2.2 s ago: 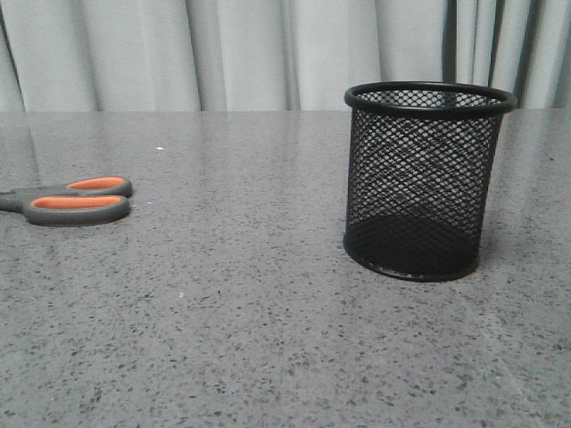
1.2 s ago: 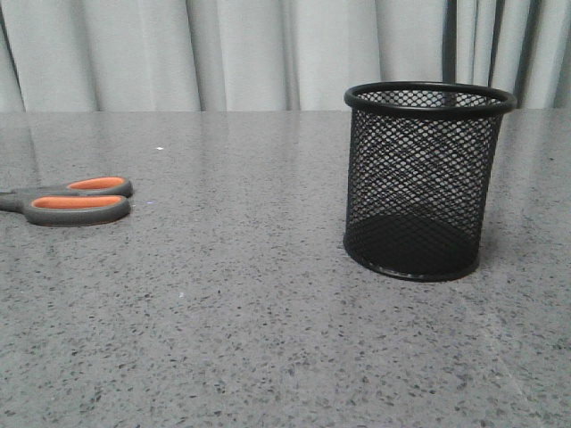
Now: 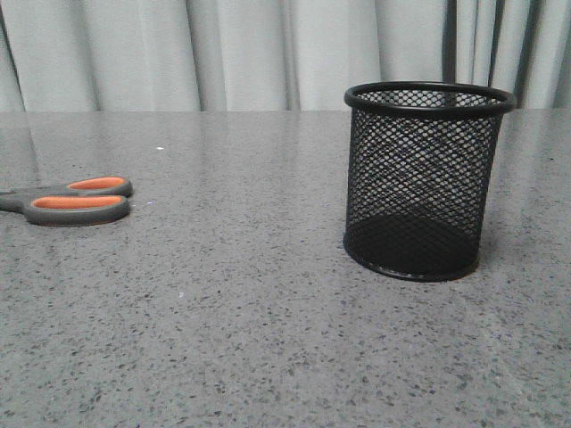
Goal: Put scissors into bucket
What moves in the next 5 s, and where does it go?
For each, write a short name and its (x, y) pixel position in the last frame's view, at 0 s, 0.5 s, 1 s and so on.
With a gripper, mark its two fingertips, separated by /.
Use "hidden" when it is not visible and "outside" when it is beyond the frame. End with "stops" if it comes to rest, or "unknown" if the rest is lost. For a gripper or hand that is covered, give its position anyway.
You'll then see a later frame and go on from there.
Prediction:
grey and orange scissors: (55, 202) (55, 202) (55, 202) (55, 202) (55, 202) (55, 202) (55, 202) (55, 202) (57, 201) (57, 187) (48, 123)
robot's left gripper: outside outside outside outside outside outside outside outside (3, 186)/outside (24, 194)/outside (16, 198)/(1, 207)

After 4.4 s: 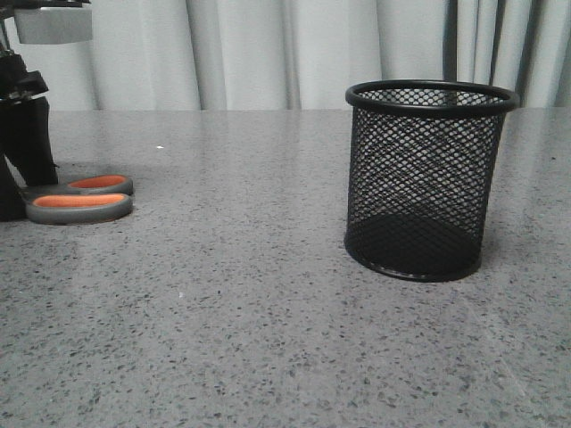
grey and orange scissors: (59, 200) (50, 136) (41, 72) hidden hidden hidden hidden hidden (428, 4) (475, 22) (484, 45)
robot's left gripper: (22, 195)/outside (18, 198)/(1, 208) outside outside outside outside outside outside outside stops

